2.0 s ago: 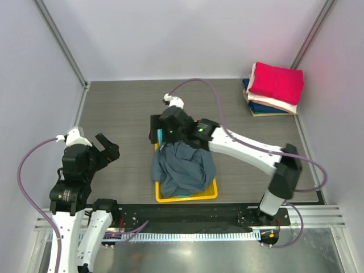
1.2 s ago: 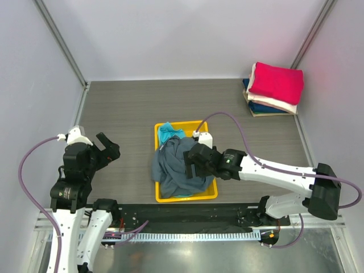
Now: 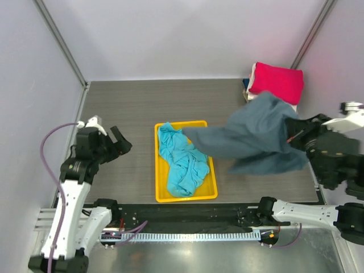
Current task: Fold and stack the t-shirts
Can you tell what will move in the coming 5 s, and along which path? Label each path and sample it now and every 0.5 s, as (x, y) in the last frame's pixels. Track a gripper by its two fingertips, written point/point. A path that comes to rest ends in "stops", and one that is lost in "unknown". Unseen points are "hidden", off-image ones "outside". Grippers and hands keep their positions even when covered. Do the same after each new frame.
gray-blue t-shirt: (257, 137) (259, 171) (259, 172) (259, 172) (259, 172) (259, 172) (257, 173) (211, 153) (167, 136) (175, 160) (175, 160)
yellow plastic bin: (185, 162) (185, 162) (166, 160) (132, 158) (118, 159) (98, 163) (85, 165) stops
turquoise t-shirt: (183, 160) (183, 160) (165, 160) (133, 158) (119, 158) (100, 162) (87, 164) stops
robot's left gripper: (115, 152)/(131, 144) (148, 163)/(157, 161) (149, 157)/(150, 157) (88, 150)/(106, 148) (143, 137)/(159, 137) (140, 155)/(154, 154) (113, 156)/(127, 153) (115, 152)/(129, 148) (111, 150)/(125, 145) (116, 151)/(130, 146) (119, 151)/(132, 146)
robot's right gripper: (285, 119)/(285, 119) (256, 145)/(256, 145) (254, 147)/(254, 147) (255, 148)/(255, 148) (255, 148)/(255, 149) (254, 150)/(254, 150) (245, 149)/(245, 149) (182, 100)/(183, 100) (228, 143)/(252, 143) (204, 152)/(226, 150) (189, 159)/(202, 157)

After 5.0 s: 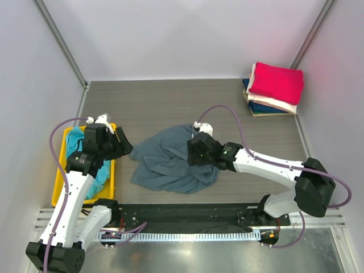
gray-blue t-shirt: (175, 160) (175, 160) (175, 160) (175, 160) (175, 160) (184, 159) (189, 160) (188, 160) (188, 159) (190, 159) (187, 141)
robot's left gripper: (119, 151)/(132, 146) (120, 151)/(132, 147) (120, 151)/(132, 147) (120, 151)/(132, 147) (120, 151)/(132, 147) (121, 151)/(132, 147) (139, 153)/(150, 149) (141, 161)/(154, 156) (138, 167)/(151, 160) (143, 142)/(143, 142) (110, 95)/(110, 95)
robot's right gripper: (189, 159)/(201, 157) (195, 161)/(209, 159) (198, 167)/(212, 164) (200, 166)/(209, 164) (205, 167)/(205, 167) (244, 134)/(244, 134) (253, 153)/(253, 153) (245, 156)/(245, 156) (241, 155)/(241, 155) (242, 151)/(242, 151) (255, 116)/(255, 116)

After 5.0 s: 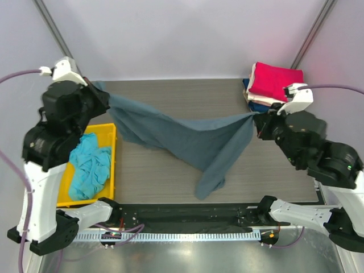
gray-blue t-shirt: (187, 139) (167, 134) (167, 150) (193, 151) (199, 155) (199, 155) (191, 145) (186, 133) stops
robot's left gripper: (107, 93)/(107, 93) (60, 90)/(60, 90) (64, 61)/(64, 61) (140, 71)/(146, 70) (135, 107)/(150, 103) (155, 134)/(168, 130) (144, 120)/(156, 115) (138, 107)/(150, 102) (130, 126)/(145, 121) (135, 183)/(147, 176) (142, 200)/(153, 195)
robot's right gripper: (256, 115)/(256, 115) (284, 120)/(284, 119) (278, 89)/(279, 89) (220, 105)/(237, 101) (217, 107)/(236, 106) (211, 130)/(229, 130) (198, 118)/(214, 118) (189, 105)/(204, 106) (208, 109)/(226, 111) (237, 154)/(253, 164) (243, 150)/(260, 163)

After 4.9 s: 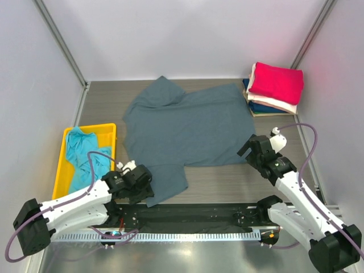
gray-blue t-shirt: (186, 133) (186, 133) (186, 133) (187, 132) (189, 131) (190, 128) (190, 126) (189, 124) stops
robot's left gripper: (141, 200)/(152, 194) (155, 194)/(157, 193) (151, 189)/(151, 189) (148, 184)/(149, 184) (149, 180)/(149, 180) (145, 147)/(146, 147) (143, 125)/(143, 125) (134, 120)/(146, 117) (128, 156)/(141, 149) (128, 160)/(141, 152) (133, 139)/(133, 139)
robot's right gripper: (242, 151)/(259, 163) (248, 149)/(262, 163) (251, 156)/(260, 166) (254, 159)/(254, 159) (256, 160)/(256, 160) (254, 150)/(254, 150) (252, 140)/(252, 140) (246, 123)/(256, 136) (253, 146)/(263, 159) (253, 144)/(258, 151) (254, 142)/(254, 142)

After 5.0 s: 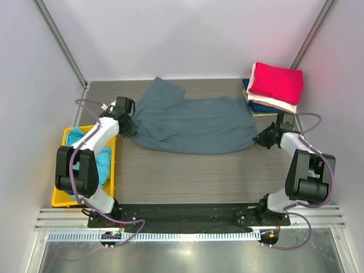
gray-blue t-shirt: (191, 122) (190, 126) (192, 152) stops
robot's left gripper: (133, 135)/(133, 134) (124, 155)/(124, 154) (120, 172)/(128, 164) (135, 119)/(144, 114) (155, 99)/(164, 96) (162, 100)/(162, 100) (156, 100)/(156, 100) (156, 100)/(156, 100) (156, 100)/(157, 100) (153, 99)/(153, 99) (147, 107)/(147, 107)
robot's right gripper: (255, 139)/(255, 140) (260, 158)/(260, 158) (259, 155)/(267, 174) (259, 134)/(269, 150) (242, 129)/(256, 141) (243, 131)/(259, 141) (243, 117)/(254, 122) (243, 117)/(251, 120) (246, 117)/(246, 117) (245, 121)/(246, 121) (249, 121)/(249, 121)

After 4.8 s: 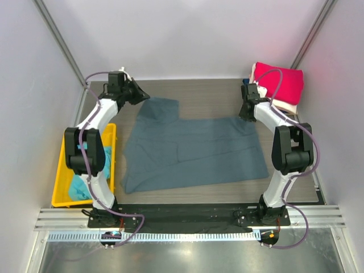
gray-blue t-shirt: (192, 151) (193, 156) (195, 162) (195, 162) (194, 157) (186, 159) (184, 161) (183, 160) (184, 149) (187, 136) (188, 133)
robot's left gripper: (149, 97)/(149, 97) (142, 118)/(142, 118) (131, 158)/(134, 156) (130, 163)/(137, 158) (146, 163)/(151, 160) (170, 110)/(175, 107) (164, 86)/(179, 82) (124, 149)/(140, 146) (126, 154)/(141, 151) (128, 154)/(143, 150) (141, 166)/(154, 161)
robot's right gripper: (246, 119)/(246, 119) (252, 126)/(252, 127) (249, 133)/(266, 139) (241, 128)/(258, 136) (228, 143)/(245, 148) (193, 187)/(210, 189) (185, 155)/(205, 156) (173, 125)/(190, 123) (176, 113)/(189, 112) (178, 99)/(193, 99) (196, 102)/(215, 104)

